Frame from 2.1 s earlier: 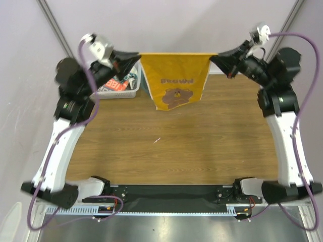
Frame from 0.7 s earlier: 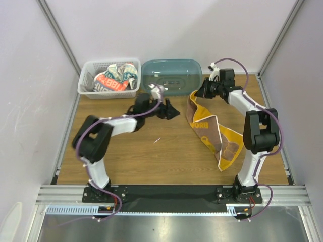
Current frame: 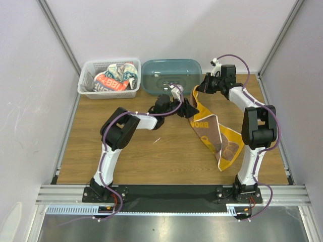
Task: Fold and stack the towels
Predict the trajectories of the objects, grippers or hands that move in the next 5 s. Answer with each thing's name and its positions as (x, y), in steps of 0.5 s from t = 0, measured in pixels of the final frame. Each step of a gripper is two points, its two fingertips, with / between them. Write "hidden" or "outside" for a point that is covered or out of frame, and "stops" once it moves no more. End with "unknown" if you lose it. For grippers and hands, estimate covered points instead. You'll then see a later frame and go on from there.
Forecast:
yellow and brown bear towel: (215, 132) (215, 132) (215, 132) (215, 132) (215, 131) (194, 112) (164, 118) (161, 123) (169, 109) (171, 97) (172, 117)
robot's left gripper: (193, 108)/(199, 111) (196, 113)/(201, 115) (196, 118)/(201, 119) (197, 120)/(198, 120) (187, 106)/(187, 106) (160, 90)/(160, 90) (133, 98)/(133, 98) (137, 83)/(137, 83) (151, 71)/(151, 71) (147, 63)/(147, 63) (132, 89)/(132, 89)
robot's right gripper: (197, 90)/(197, 90) (197, 89)/(197, 89) (197, 89)/(197, 89) (197, 90)/(197, 90) (200, 89)/(200, 89) (207, 76)/(207, 76) (197, 97)/(197, 97) (198, 88)/(198, 88) (202, 74)/(202, 74) (204, 64)/(204, 64) (213, 87)/(213, 87)

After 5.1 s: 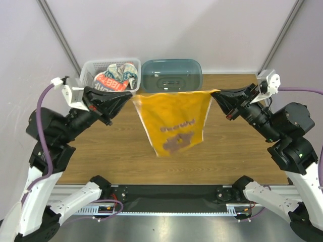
yellow and brown bear towel: (173, 120) (222, 128) (211, 125) (208, 125) (207, 124) (207, 124) (207, 124) (206, 123) (187, 113) (160, 120) (160, 131)
robot's left gripper: (130, 91)/(130, 91) (145, 88)/(145, 88) (168, 119)/(177, 125) (169, 117)/(181, 121) (169, 114)/(177, 116) (171, 119)/(179, 121) (174, 121)/(176, 122) (173, 119)/(173, 119) (159, 96)/(159, 96) (129, 99)/(129, 99) (137, 87)/(137, 87)
robot's right gripper: (213, 89)/(213, 89) (210, 84)/(210, 84) (194, 91)/(194, 91) (187, 93)/(187, 93) (184, 92)/(184, 92) (184, 91)/(184, 91) (184, 91)/(184, 91) (184, 90)/(184, 90) (193, 77)/(193, 77) (191, 93)/(191, 93) (192, 85)/(192, 85)

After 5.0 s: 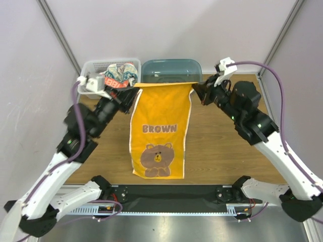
yellow and brown bear towel: (160, 131) (166, 131) (167, 134) (167, 137) (167, 142) (167, 145) (168, 147) (168, 148) (167, 149) stops
robot's left gripper: (138, 86)/(138, 86) (150, 97)/(150, 97) (152, 100)/(152, 100) (150, 108)/(150, 108) (144, 124)/(144, 124) (142, 142)/(142, 142) (143, 147)/(143, 147) (140, 148)/(140, 148) (139, 154)/(139, 154) (137, 152)/(133, 170) (137, 122)/(147, 137)
robot's right gripper: (194, 84)/(194, 84) (191, 96)/(191, 96) (190, 96)/(190, 96) (190, 104)/(190, 104) (188, 114)/(188, 114) (188, 136)/(188, 136) (191, 144)/(191, 144) (189, 147)/(189, 147) (188, 155)/(188, 155) (189, 165)/(193, 151) (187, 136)/(200, 126)

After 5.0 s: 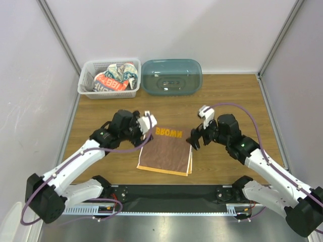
yellow and brown bear towel: (166, 151) (166, 151) (166, 151) (166, 149) (170, 145) (172, 142) stops
robot's left gripper: (138, 124)/(147, 140) (134, 125)/(147, 126) (140, 132)/(150, 131) (141, 134)/(150, 133) (144, 132)/(149, 131) (146, 120)/(148, 119) (146, 114)/(151, 114) (140, 129)/(148, 127) (143, 152)/(148, 150) (145, 159)/(149, 157) (146, 159)/(149, 157)
robot's right gripper: (187, 139)/(199, 128) (195, 126)/(201, 127) (193, 131)/(197, 133) (191, 131)/(192, 131) (191, 123)/(191, 123) (194, 121)/(194, 121) (192, 117)/(196, 119) (193, 124)/(205, 128) (192, 147)/(201, 150) (197, 157)/(203, 160) (196, 157)/(199, 159)

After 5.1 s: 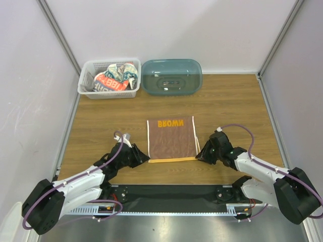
yellow and brown bear towel: (173, 140) (173, 140) (173, 140) (173, 139) (174, 139) (174, 135) (173, 129) (174, 134) (175, 136) stops
robot's left gripper: (146, 159)/(149, 158) (147, 160)/(150, 158) (148, 160)/(148, 160) (147, 158)/(147, 158) (151, 146)/(151, 146) (150, 114)/(150, 114) (150, 103)/(150, 103) (149, 124)/(149, 124) (149, 135)/(149, 135) (147, 134)/(147, 134) (156, 150)/(161, 149)
robot's right gripper: (196, 157)/(198, 158) (196, 157)/(198, 158) (197, 157)/(197, 157) (197, 153)/(197, 153) (199, 140)/(199, 140) (196, 101)/(196, 101) (194, 91)/(194, 91) (200, 112)/(200, 112) (202, 135)/(203, 135) (204, 131)/(204, 131) (204, 137)/(204, 137)

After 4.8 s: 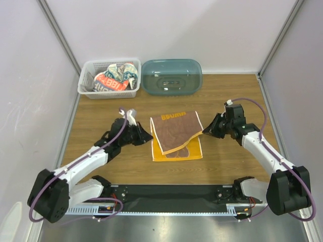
yellow and brown bear towel: (177, 137) (177, 137) (177, 137) (177, 137) (177, 137) (177, 137) (176, 138) (176, 140) (176, 141) (176, 141) (176, 143)
robot's left gripper: (152, 138)/(153, 137) (159, 152)/(164, 150) (160, 152)/(166, 150) (161, 152)/(167, 149) (165, 152)/(167, 151) (162, 147)/(162, 147) (154, 145)/(154, 145) (153, 154)/(153, 154) (152, 154)/(152, 154) (151, 150)/(151, 150) (151, 159)/(151, 159)
robot's right gripper: (204, 132)/(204, 132) (204, 138)/(204, 138) (204, 138)/(204, 138) (204, 138)/(204, 138) (204, 138)/(204, 138) (204, 138)/(204, 138) (203, 139)/(203, 140) (202, 153)/(202, 153) (201, 155)/(201, 155) (202, 149)/(202, 149) (203, 159)/(203, 159)

